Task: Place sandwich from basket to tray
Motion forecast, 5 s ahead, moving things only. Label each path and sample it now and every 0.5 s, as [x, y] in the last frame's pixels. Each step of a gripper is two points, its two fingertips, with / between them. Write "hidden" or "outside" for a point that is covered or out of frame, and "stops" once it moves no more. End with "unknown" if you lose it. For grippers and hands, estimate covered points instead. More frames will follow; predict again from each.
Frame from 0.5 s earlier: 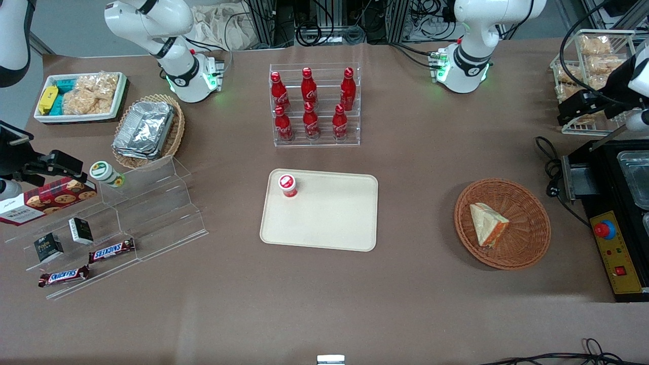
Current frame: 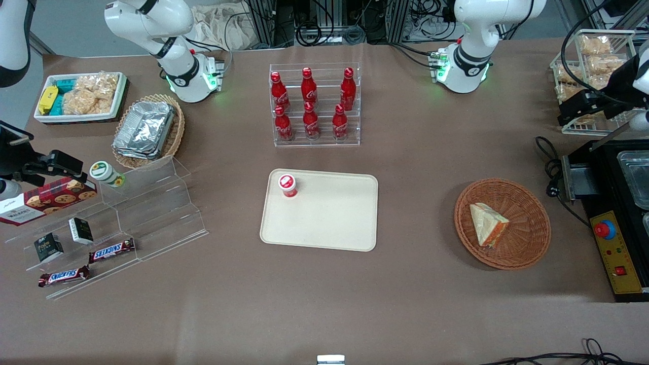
triangular sandwich: [488, 224] [488, 224] [488, 224] [488, 224] [488, 224] [496, 209] [510, 184] [524, 159] [449, 146] hidden hidden
gripper: [562, 129]/[603, 122] [541, 176]/[575, 169] [509, 214]/[538, 207] [491, 226]/[517, 220] [486, 229]/[505, 225] [502, 233]/[507, 232] [542, 203]/[548, 202] [529, 161]/[536, 160] [443, 153]/[449, 151] [397, 191]/[402, 189] [367, 208]/[371, 207]

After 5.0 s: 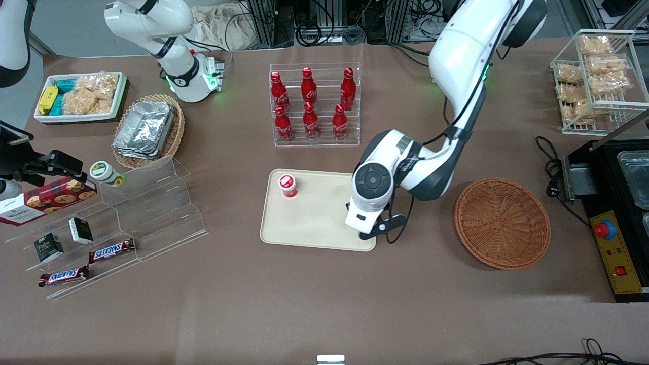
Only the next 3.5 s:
gripper: [367, 208]/[371, 206] [358, 209]/[365, 206] [350, 220]/[374, 208] [417, 208]/[446, 186] [498, 197]/[529, 174] [547, 182]/[584, 168] [552, 160]/[592, 153] [544, 147]/[584, 141]

